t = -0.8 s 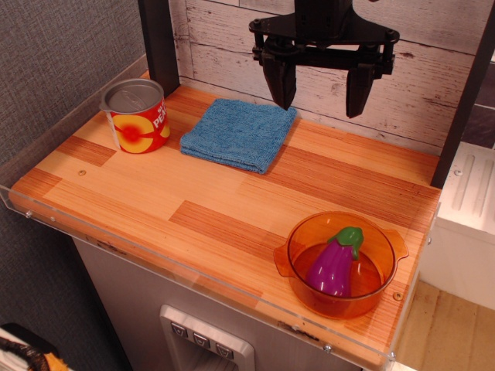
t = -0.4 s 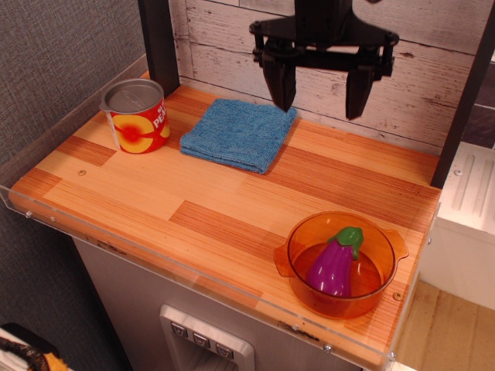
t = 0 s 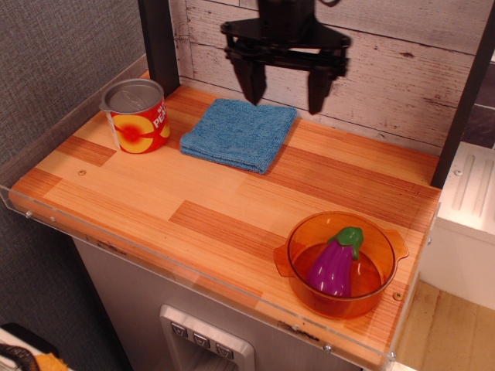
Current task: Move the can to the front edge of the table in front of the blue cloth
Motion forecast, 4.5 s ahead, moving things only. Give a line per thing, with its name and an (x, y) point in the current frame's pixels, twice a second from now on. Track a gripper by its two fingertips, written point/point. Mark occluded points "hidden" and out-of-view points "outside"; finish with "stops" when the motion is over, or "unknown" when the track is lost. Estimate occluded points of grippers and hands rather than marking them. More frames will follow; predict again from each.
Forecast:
red peach can: (137, 115) (137, 115) (137, 115) (136, 117) (131, 125) (117, 147) (104, 175) (101, 189) stops
black robot gripper: (254, 104)/(314, 114) (215, 77)/(263, 89) (183, 68)/(222, 80) (160, 85)/(197, 97) (142, 107)/(179, 121) (117, 121)/(154, 133) (100, 145)/(142, 158) (91, 148)/(138, 164) (117, 122)/(167, 137) (152, 102)/(203, 117)

